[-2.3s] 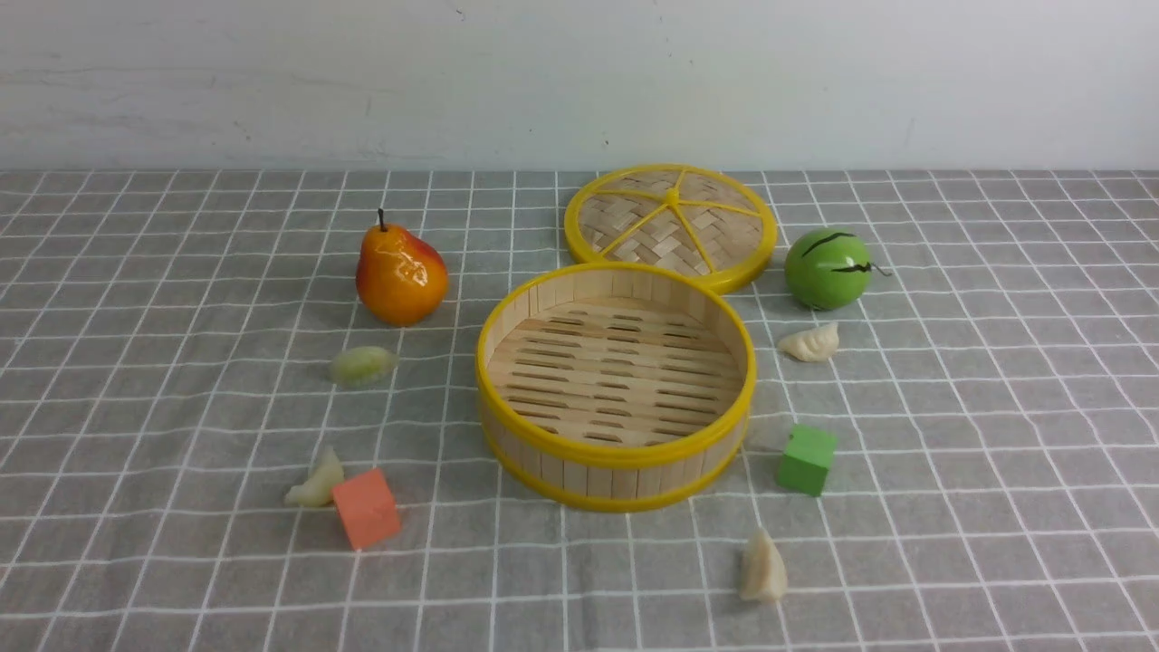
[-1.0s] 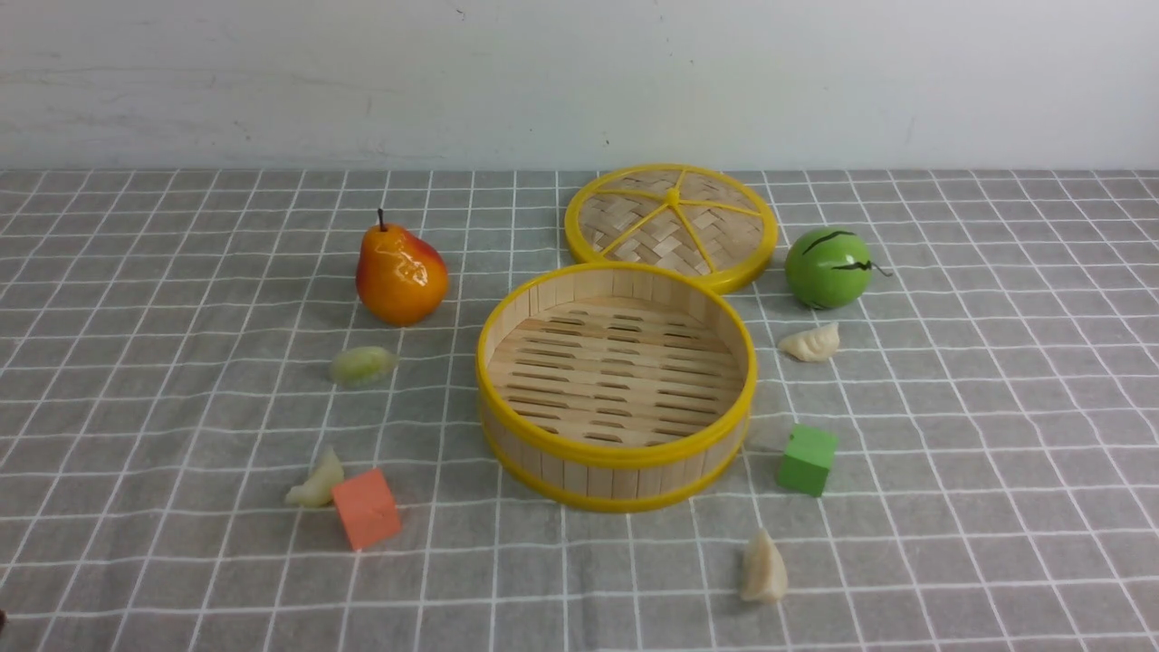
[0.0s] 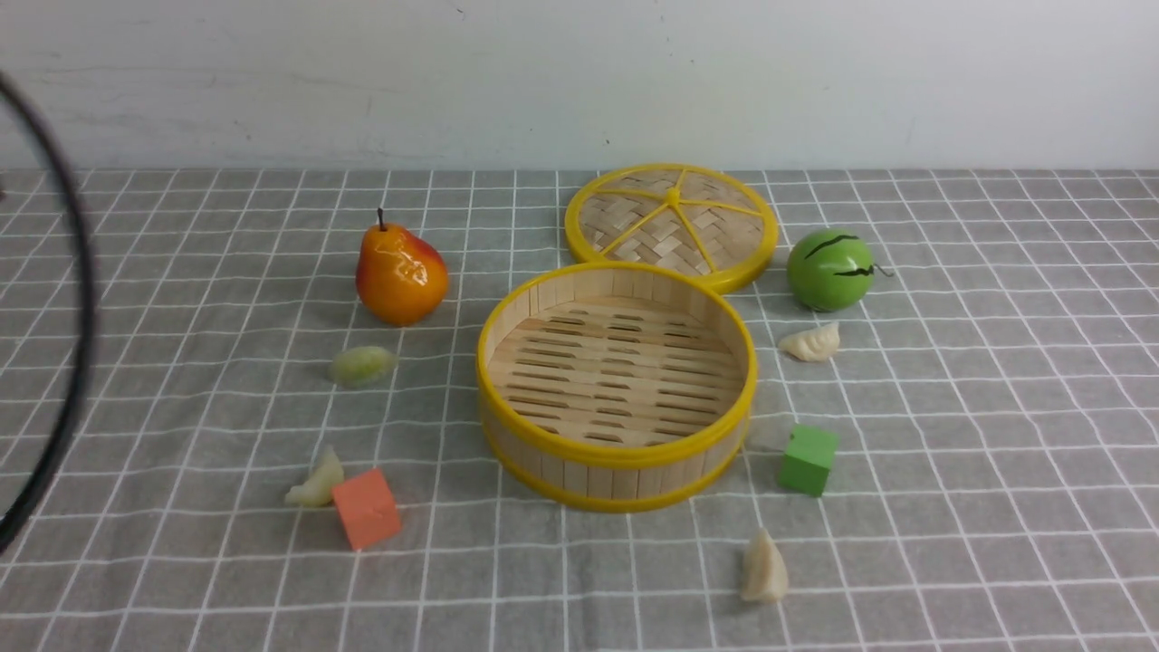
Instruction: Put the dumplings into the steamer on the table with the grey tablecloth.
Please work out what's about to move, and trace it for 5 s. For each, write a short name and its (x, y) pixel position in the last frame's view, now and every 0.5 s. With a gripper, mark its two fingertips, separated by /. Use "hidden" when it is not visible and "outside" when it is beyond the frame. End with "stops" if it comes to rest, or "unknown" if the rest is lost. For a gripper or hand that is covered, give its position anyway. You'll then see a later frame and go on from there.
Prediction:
orange-red pear: (402, 275) (402, 275) (402, 275) (402, 275) (408, 270) (405, 264) (402, 257) stops
pale green dumpling: (364, 366) (364, 366) (364, 366) (364, 366) (351, 368) (366, 343) (380, 319) (382, 317) (384, 321) (389, 341) (403, 336)
robot's left gripper: outside (353, 345)/(354, 345) (373, 307)/(431, 321) (336, 332)/(395, 340) (333, 377)/(382, 383) (390, 288)/(397, 287) (437, 286)/(437, 286) (374, 292)/(424, 311) (384, 300)/(427, 320) (378, 317)/(424, 323) (388, 324)/(435, 334)
robot's right gripper: outside (977, 574)/(977, 574) (935, 542)/(935, 542) (920, 541)/(921, 541) (919, 541)/(920, 540) (920, 541)/(921, 540) (921, 544)/(922, 542) (916, 540)/(918, 537) (911, 534)/(914, 531) (906, 529)/(910, 525) (898, 539)/(904, 533)

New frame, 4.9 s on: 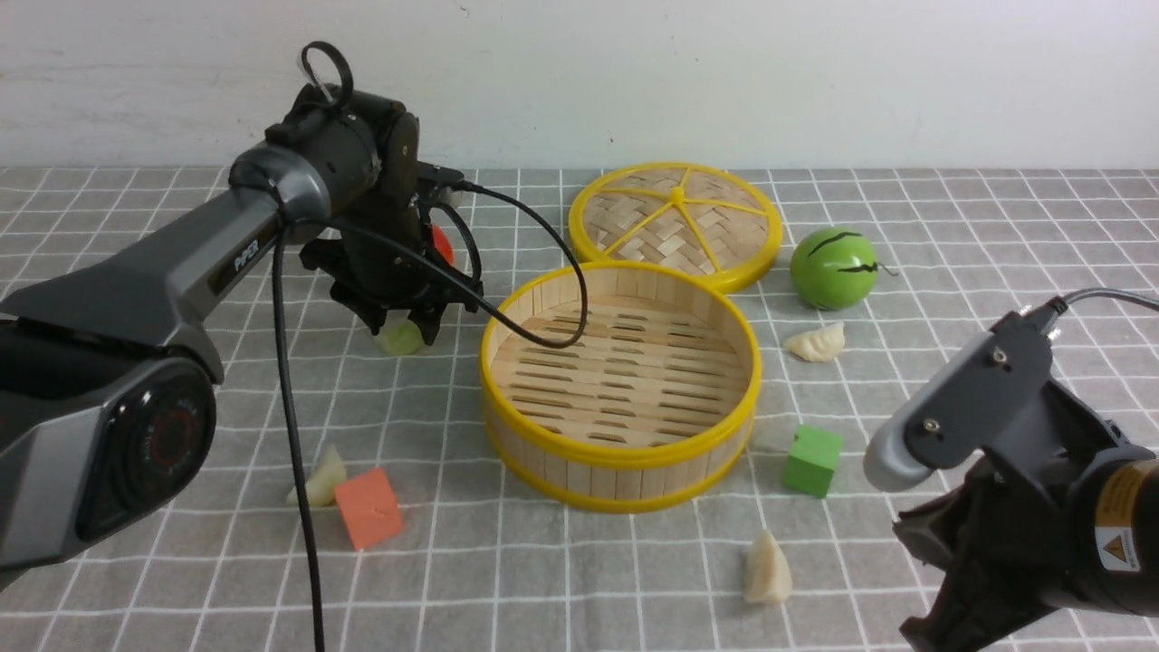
pale green dumpling: (402, 337) (403, 336) (402, 337) (406, 338) (463, 306) (571, 286) (579, 346) stops
pale green dumpling: (317, 482) (317, 482) (317, 482) (317, 482) (317, 482) (317, 482) (317, 482) (317, 482) (317, 488) (378, 444) (530, 338)
robot's left gripper: (388, 324)/(435, 335) (393, 321)/(440, 331) (380, 323)/(436, 330) (392, 337)/(438, 352) (416, 300)/(439, 304) (585, 344)/(609, 342) (558, 320)/(615, 321) (303, 266)/(369, 266) (309, 463)/(364, 465) (308, 488)/(347, 491) (565, 333)/(603, 331)
robot's right gripper: (900, 536)/(905, 531) (894, 546)/(901, 539) (894, 547)/(901, 540) (893, 548)/(899, 541) (891, 550)/(897, 543) (890, 551)/(896, 544) (887, 557)/(894, 550) (892, 573)/(898, 566) (882, 568)/(889, 561) (880, 568)/(889, 559) (871, 556)/(880, 547)

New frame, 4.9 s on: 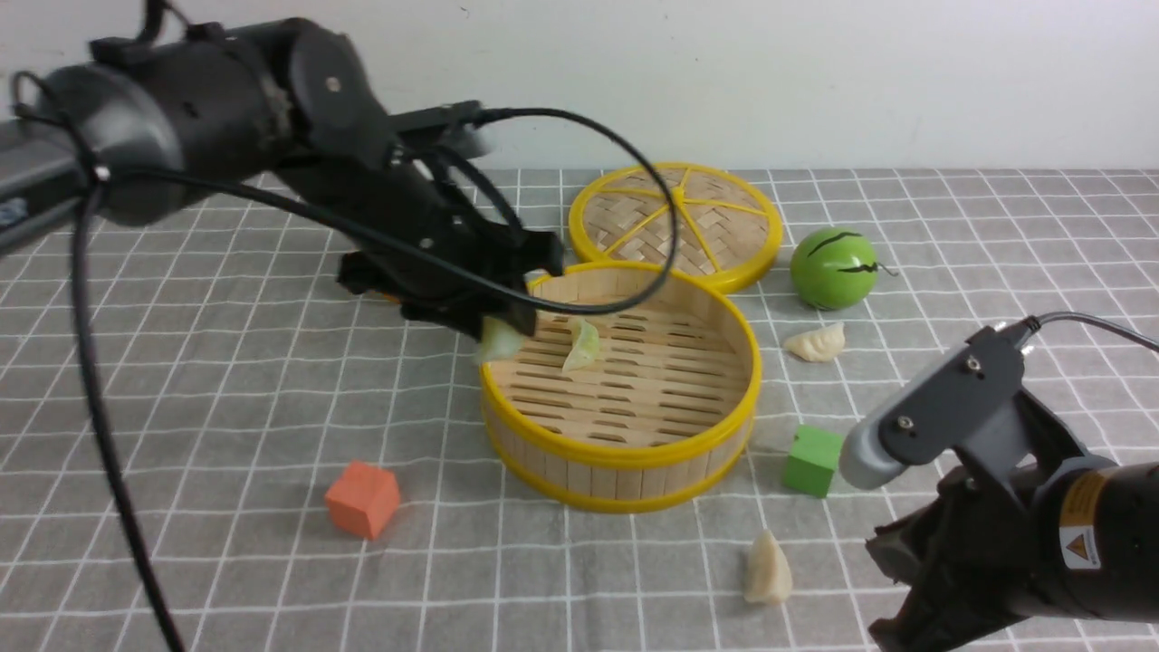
pale green dumpling: (502, 337) (643, 342) stops
white dumpling: (766, 570) (766, 570) (766, 570) (768, 577) (776, 554) (790, 501) (799, 485) (793, 483) (786, 477) (788, 490) (793, 496)
robot's left gripper: (487, 328)/(526, 323) (648, 327)/(682, 328) (612, 267)/(673, 274) outside outside outside outside outside stops
robot's right gripper: (873, 557)/(882, 549) (874, 569)/(884, 559) (871, 575)/(889, 560) (743, 530)/(804, 508) (760, 573)/(786, 566) (694, 334)/(694, 334) (796, 400)/(797, 399) (793, 489)/(835, 452) (780, 489)/(809, 468) (775, 491)/(823, 462) (758, 494)/(803, 461)

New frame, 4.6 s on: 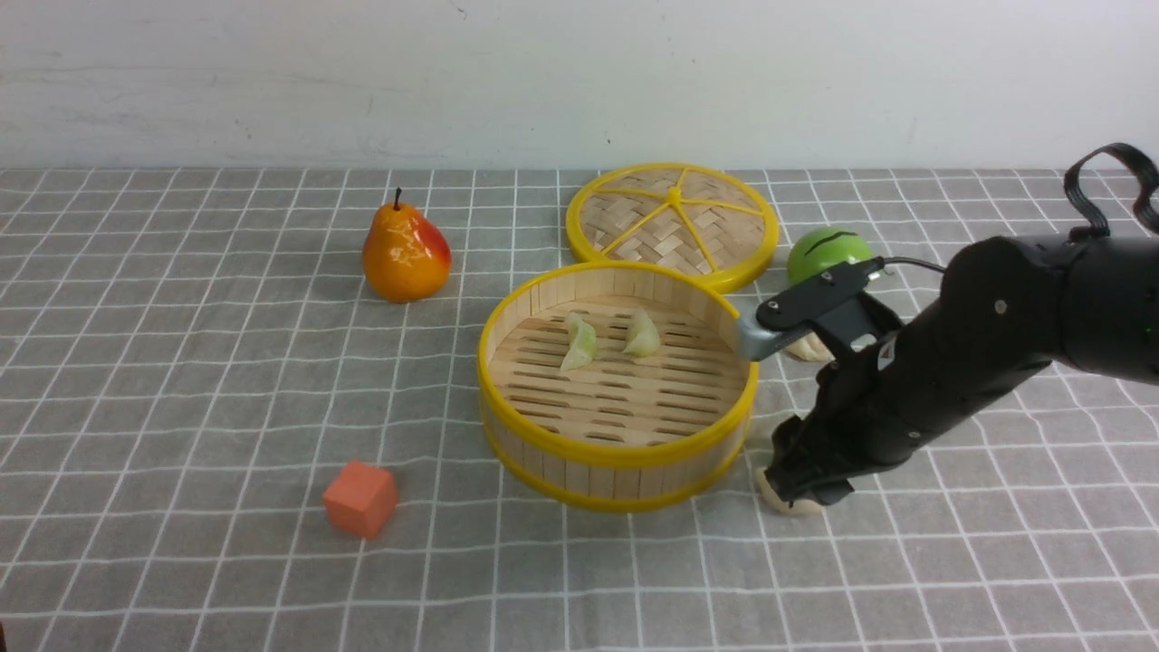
white dumpling: (788, 493) (794, 497) (797, 503) (797, 511) (812, 476) (690, 322) (623, 361) (569, 391) stops
robot's right gripper: (773, 489)/(820, 457) (759, 495)/(801, 463) (800, 526)/(817, 511) (788, 496)/(811, 484) (775, 520)/(796, 513) (654, 312)/(677, 312) (554, 399)/(582, 401) (563, 260)/(626, 254) (815, 360)/(844, 325) (784, 337)/(814, 309) (827, 331)/(828, 330)

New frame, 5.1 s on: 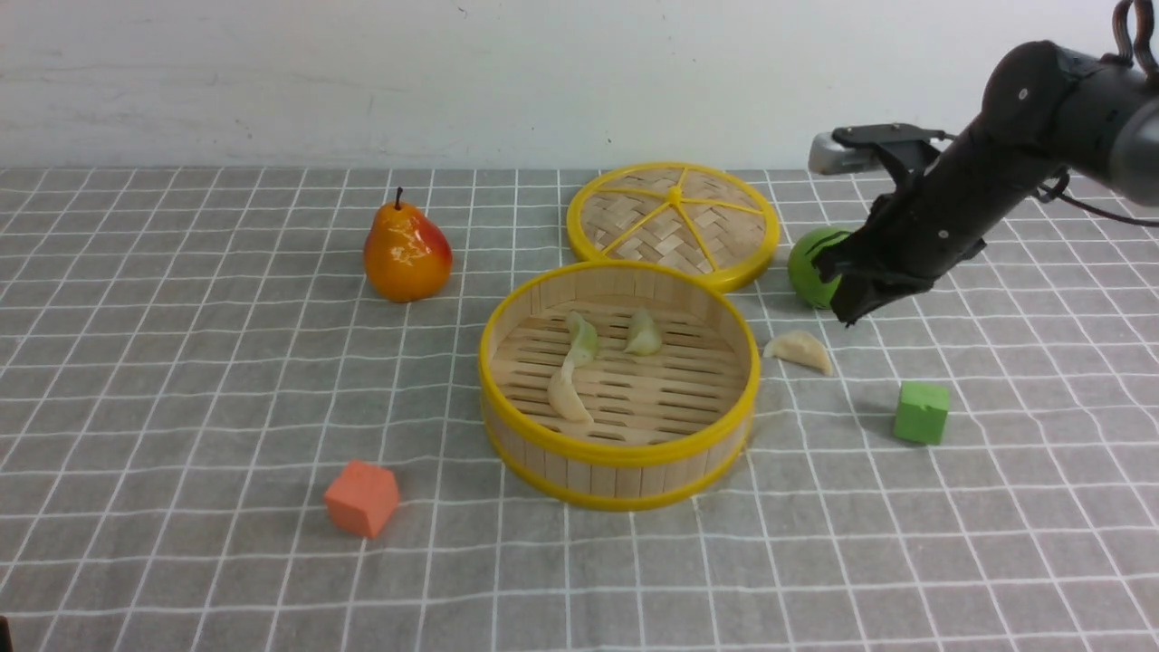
white dumpling: (800, 351) (802, 355) (708, 316) (641, 355) (643, 390) stops
robot's left gripper: outside outside outside outside outside/(5, 616) outside/(3, 625) stops
robot's right gripper: (837, 316)/(839, 316) (777, 360)/(816, 350) (785, 288)/(804, 286) (624, 358)/(645, 352) (623, 402)/(666, 392) (635, 90)/(644, 88) outside outside outside outside (1105, 550)/(1109, 549)

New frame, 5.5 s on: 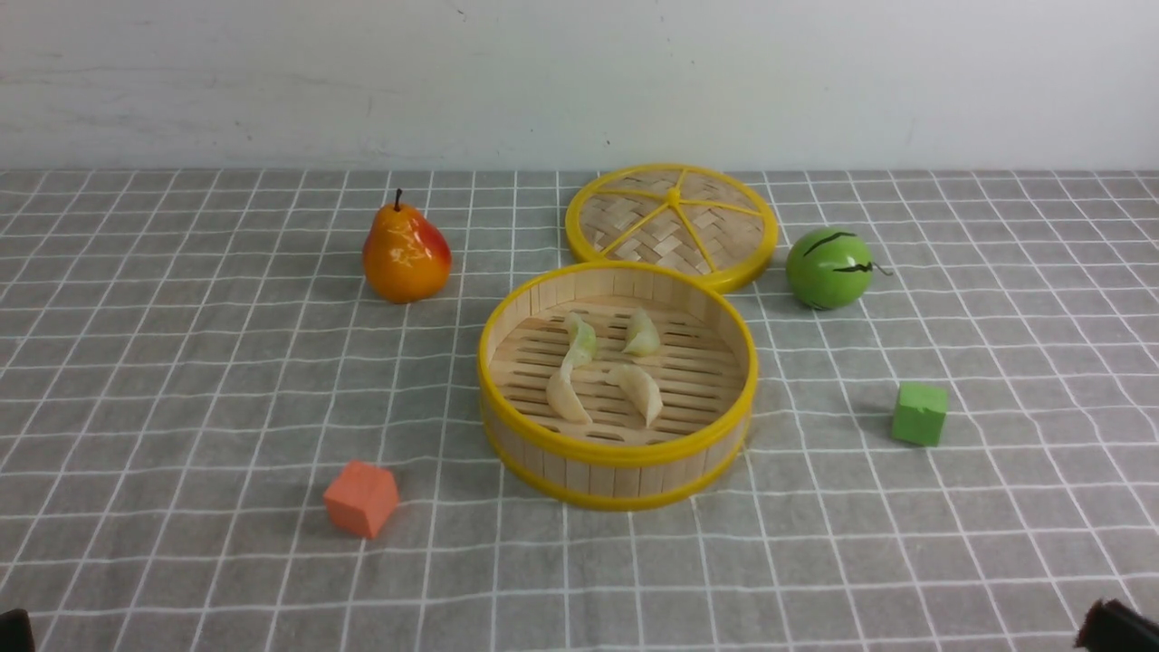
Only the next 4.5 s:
robot's left gripper: outside/(10, 628) outside/(11, 632) outside/(9, 639) outside/(10, 640) outside outside outside stops
robot's right gripper: (1083, 629)/(1086, 628) outside outside outside outside stops

